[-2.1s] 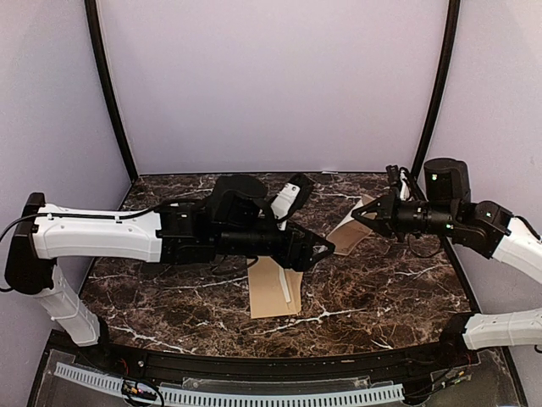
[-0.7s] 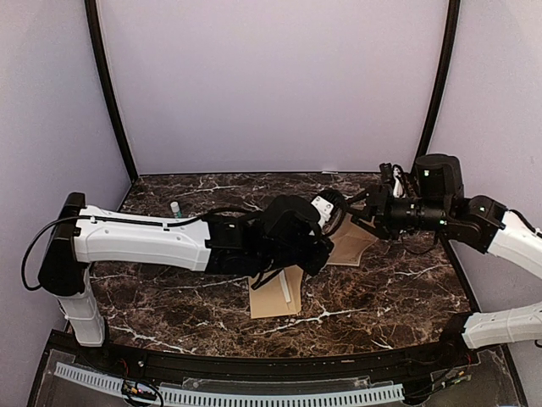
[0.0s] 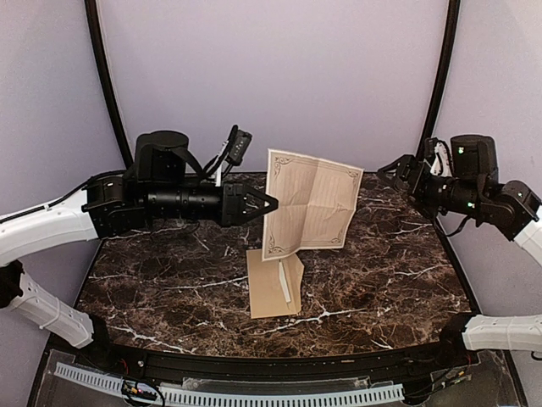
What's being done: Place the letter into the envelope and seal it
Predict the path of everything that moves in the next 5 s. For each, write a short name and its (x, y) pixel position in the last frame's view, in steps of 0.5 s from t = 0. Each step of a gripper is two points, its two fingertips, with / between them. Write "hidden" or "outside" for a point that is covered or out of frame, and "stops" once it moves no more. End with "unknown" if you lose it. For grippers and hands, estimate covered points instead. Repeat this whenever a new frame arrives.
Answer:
cream letter paper: (309, 204) (303, 207) (309, 206) (322, 204) (331, 207) (323, 209) (313, 212) (312, 213) (314, 213) (316, 211) (318, 206)
robot's left gripper: (277, 205)/(277, 205) (266, 215)/(266, 215) (261, 198)/(261, 198) (274, 198)/(274, 198) (282, 200)/(282, 200) (284, 202)/(283, 202) (287, 210)/(287, 210) (287, 210)/(287, 210) (287, 206)/(287, 206) (286, 207)/(286, 207) (280, 205)/(279, 203)
robot's right gripper: (378, 173)/(402, 194) (373, 211)/(396, 229) (358, 222)/(373, 236) (369, 220)/(367, 226) (362, 229)/(353, 231) (348, 227)/(337, 229) (331, 229)/(322, 230) (331, 224)/(324, 224) (331, 225)/(325, 225) (331, 222)/(329, 221) (332, 219)/(332, 219)

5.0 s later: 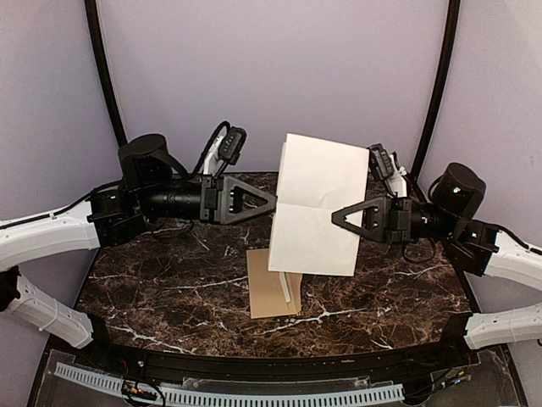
cream letter paper: (318, 206) (318, 208) (309, 215) (307, 216) (307, 216) (307, 216) (305, 218) (303, 222) (302, 230) (301, 236) (297, 233)
robot's left gripper: (278, 205)/(277, 203) (274, 206)/(272, 203) (284, 216)/(284, 214) (284, 214)/(285, 214) (283, 215)/(283, 215) (283, 214)/(283, 213) (283, 213)/(283, 211) (283, 216)/(283, 216) (280, 228)/(280, 228) (279, 230)/(279, 230) (275, 228)/(275, 228)
robot's right gripper: (332, 218)/(332, 218) (331, 219)/(331, 219) (322, 225)/(322, 225) (320, 226)/(320, 226) (340, 207)/(335, 207) (336, 205)/(335, 205) (333, 207)/(333, 207) (331, 203)/(330, 204) (332, 192)/(332, 192) (335, 185)/(335, 186) (341, 182)/(339, 183)

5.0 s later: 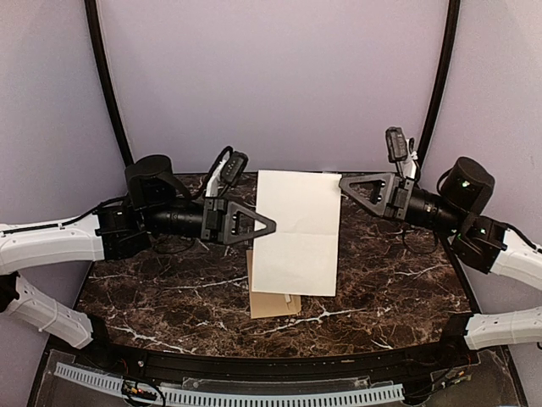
cream letter paper: (296, 233) (297, 216) (296, 209) (295, 204) (294, 203) (293, 202) (292, 207) (290, 222) (289, 224) (291, 219) (293, 213)
robot's left gripper: (275, 227)/(274, 227) (275, 211)/(275, 211) (274, 204)/(274, 204) (272, 200)/(272, 200) (271, 198)/(271, 197) (271, 197)/(271, 197) (270, 198)/(270, 198) (268, 218)/(267, 218) (264, 223)/(264, 223) (266, 230)/(262, 230) (264, 231)/(264, 230)
robot's right gripper: (341, 182)/(339, 184) (337, 215)/(333, 217) (328, 238)/(328, 238) (332, 247)/(331, 248) (331, 250)/(330, 251) (329, 254)/(329, 254) (331, 250)/(328, 251) (327, 210)/(326, 209) (307, 209)/(306, 209) (310, 200)/(310, 200) (314, 192)/(314, 192)

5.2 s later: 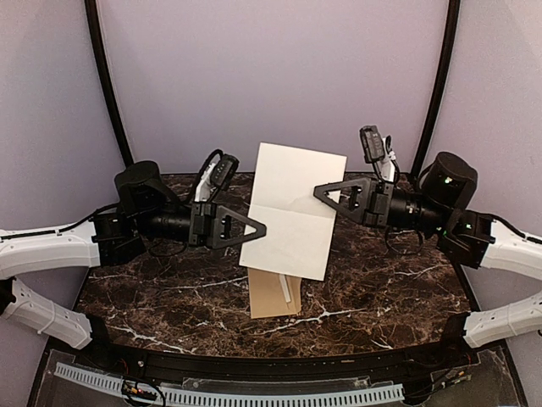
cream letter paper: (294, 211) (293, 214) (292, 216) (291, 217) (288, 222) (282, 235) (279, 238) stops
robot's left gripper: (264, 230)/(264, 230) (265, 232)/(265, 232) (266, 230)/(266, 230) (267, 225)/(267, 225) (266, 224)/(266, 224) (260, 228)/(260, 228) (257, 230)/(257, 230) (256, 229)/(256, 229) (257, 229)/(257, 229) (256, 229)/(256, 229) (255, 231)/(251, 233)
robot's right gripper: (315, 191)/(314, 191) (324, 190)/(322, 189) (316, 210)/(311, 208) (319, 221)/(313, 218) (331, 213)/(324, 210) (349, 207)/(341, 203) (332, 202)/(335, 204) (311, 212)/(314, 216) (310, 216)/(310, 218) (310, 218)/(310, 218) (315, 216)/(315, 216)

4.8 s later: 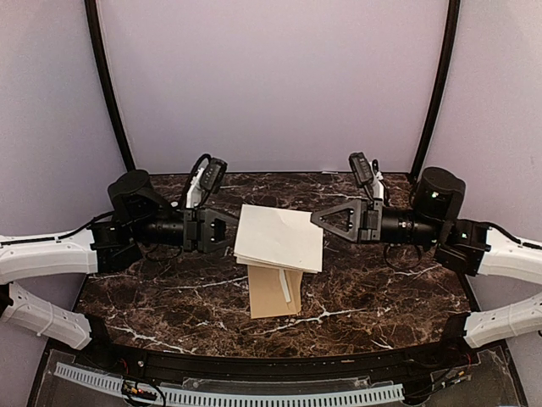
cream letter paper: (279, 239) (286, 242) (280, 263) (274, 272) (274, 270) (276, 270) (271, 259) (273, 239) (278, 234) stops
robot's left gripper: (258, 229)/(255, 230) (241, 220)/(237, 224) (254, 212)/(259, 217) (266, 241)/(267, 245) (267, 250)/(267, 252) (263, 252)/(263, 252) (259, 243)/(259, 243) (258, 226)/(258, 226) (246, 224)/(246, 225) (244, 225)/(244, 225) (241, 225)/(241, 225)
robot's right gripper: (312, 218)/(312, 218) (317, 222)/(317, 222) (306, 238)/(306, 238) (298, 245)/(298, 245) (298, 242)/(298, 242) (299, 242)/(299, 242) (302, 241)/(304, 239) (301, 248)/(301, 248) (304, 243)/(304, 243) stops

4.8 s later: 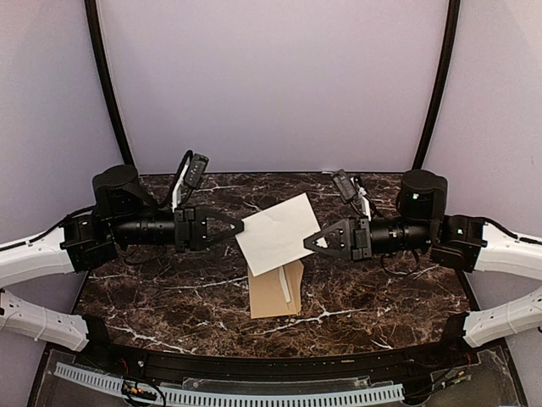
cream letter paper: (279, 235) (280, 235) (277, 242) (273, 252) (268, 257) (265, 256) (264, 254) (265, 231) (266, 209) (269, 198) (270, 198)
robot's left gripper: (242, 225)/(243, 226) (241, 225)/(241, 226) (239, 211)/(247, 220) (255, 234)/(262, 247) (259, 242)/(262, 248) (261, 246)/(262, 248) (262, 247)/(262, 248) (260, 233)/(260, 233) (255, 190)/(255, 190) (261, 190)/(261, 189) (261, 189)/(261, 189)
robot's right gripper: (305, 244)/(305, 244) (306, 245)/(306, 245) (305, 248)/(305, 248) (299, 260)/(299, 260) (292, 264)/(292, 264) (291, 261)/(291, 261) (290, 261)/(290, 261) (299, 238)/(308, 236) (289, 220)/(296, 225) (277, 210)/(279, 214) (276, 200)/(277, 203)

